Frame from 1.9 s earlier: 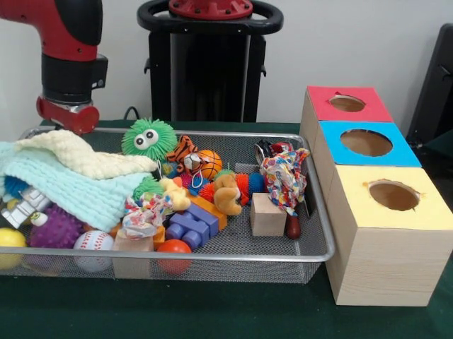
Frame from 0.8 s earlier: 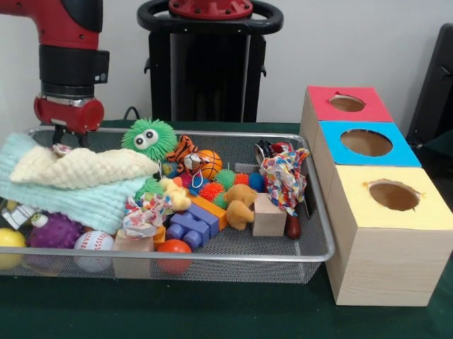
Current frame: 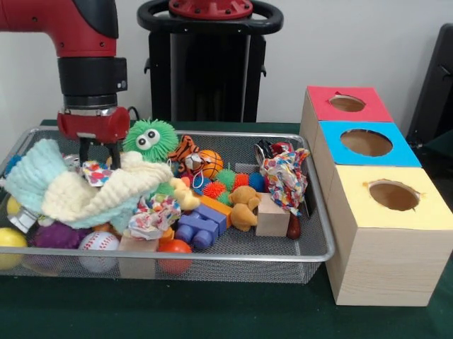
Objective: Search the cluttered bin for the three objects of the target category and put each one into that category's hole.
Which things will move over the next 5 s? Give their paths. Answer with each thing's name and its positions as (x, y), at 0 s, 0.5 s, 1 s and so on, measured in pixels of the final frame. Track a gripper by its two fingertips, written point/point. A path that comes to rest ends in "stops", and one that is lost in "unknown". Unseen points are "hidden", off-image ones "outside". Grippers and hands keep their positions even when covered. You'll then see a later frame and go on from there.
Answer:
cream cloth: (108, 188) (140, 200) (180, 208) (197, 211) (202, 211) (203, 211) (213, 207) (227, 202) (247, 193) (257, 189) (254, 187)
light blue cloth: (65, 186) (78, 200) (117, 218) (139, 221) (150, 221) (151, 220) (165, 220) (191, 222) (233, 222) (241, 217) (237, 217)
polka-dot wrapper: (95, 173) (130, 186) (173, 196) (197, 196) (207, 195) (202, 193) (217, 192) (240, 191) (266, 185) (281, 180) (283, 205)
green puffer ball: (150, 196) hidden hidden hidden (154, 199) (154, 199) (158, 198) (162, 198) stops
green puffer ball: (150, 143) (151, 143) (149, 147) (149, 149) stops
crumpled polka-dot paper: (153, 217) (180, 223) hidden hidden hidden hidden hidden hidden hidden (228, 233) (226, 234)
gripper: (107, 183)/(85, 180) (138, 189)/(114, 189) (178, 196)/(154, 199) (200, 197)/(174, 202) (217, 196)/(191, 200) (212, 195)/(187, 199) (219, 195)/(195, 200) (240, 194)/(216, 200) (271, 188)/(247, 195) (284, 180)/(260, 185) (259, 169)/(234, 171)

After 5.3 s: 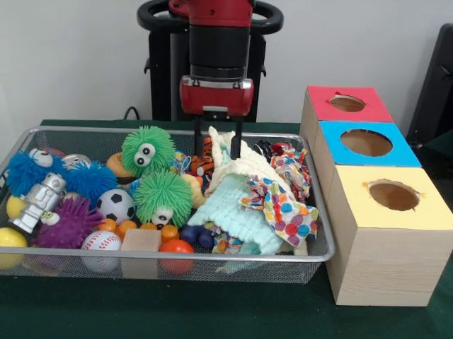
green puffer ball: (148, 152) (148, 152) (148, 152) (148, 152) (145, 154) (146, 158) (146, 161) stops
gripper: (225, 155)/(199, 154) (205, 143)/(178, 140) (183, 148)/(158, 143) (161, 160)/(138, 154) (161, 168)/(138, 163) (152, 178)/(130, 174) (162, 186)/(140, 183) (165, 190)/(142, 188) (164, 191)/(141, 190) (163, 192)/(140, 190) (156, 193)/(132, 188)

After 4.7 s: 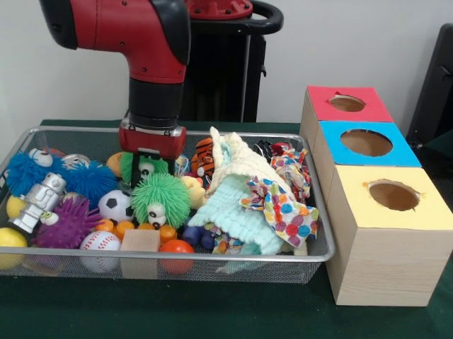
green puffer ball: (160, 201) (154, 201) (143, 202) (140, 203) (137, 203) (139, 204) (139, 204) (139, 205) (152, 204) (166, 203) (176, 202)
small soccer ball: (116, 208) (110, 207) (101, 206) (100, 205) (101, 204) (101, 204) (101, 204) (101, 204) (108, 205) stops
gripper: (162, 193)/(138, 190) (152, 193)/(129, 187) (130, 193)/(109, 184) (128, 191)/(107, 179) (106, 177)/(106, 176) (99, 176)/(99, 176) (84, 185)/(83, 185) (103, 199)/(79, 192) (129, 213)/(104, 211) (153, 212)/(129, 212) (170, 211)/(146, 212)

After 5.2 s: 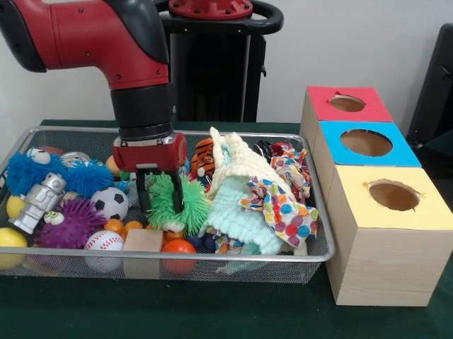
green puffer ball: (178, 203) (183, 203) (178, 201) (164, 200) (154, 198) (151, 196) (150, 193) (153, 182) (168, 171) (176, 175) (187, 178)
gripper: (175, 212)/(151, 212) (188, 210)/(163, 211) (180, 207)/(155, 205) (154, 197)/(143, 195) (130, 188)/(130, 188) (127, 185)/(127, 185) (135, 171)/(135, 171) (146, 154)/(146, 154) (159, 148)/(159, 148) (171, 153)/(171, 153) (181, 155)/(181, 155)

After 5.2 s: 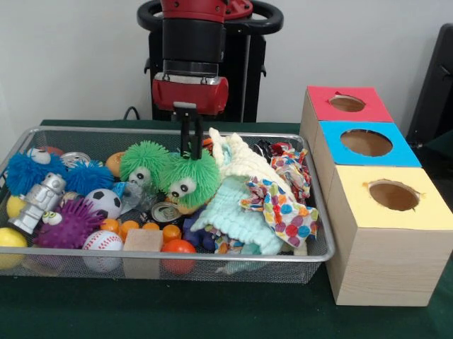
green puffer ball: (190, 179) (208, 185) (190, 210) stops
gripper: (189, 157)/(189, 157) (206, 161)/(206, 161) (250, 160)/(222, 160) (247, 158)/(220, 156) (191, 130)/(168, 122) (162, 122)/(141, 112) (171, 147)/(154, 136) (150, 164)/(141, 151) (168, 145)/(163, 130) (141, 138)/(138, 123) (47, 133)/(52, 122)

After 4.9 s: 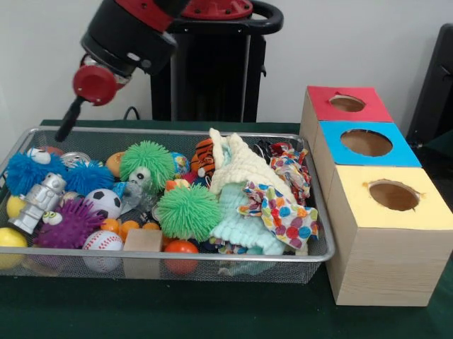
gripper: (60, 134)/(63, 122) (36, 148)/(42, 138) (73, 174)/(77, 163) (110, 178)/(110, 167) (120, 180)/(119, 169) (120, 180)/(120, 169) (125, 182)/(124, 170) (135, 187)/(133, 175) (142, 193)/(140, 180) (137, 194)/(135, 180) (128, 190)/(127, 176)

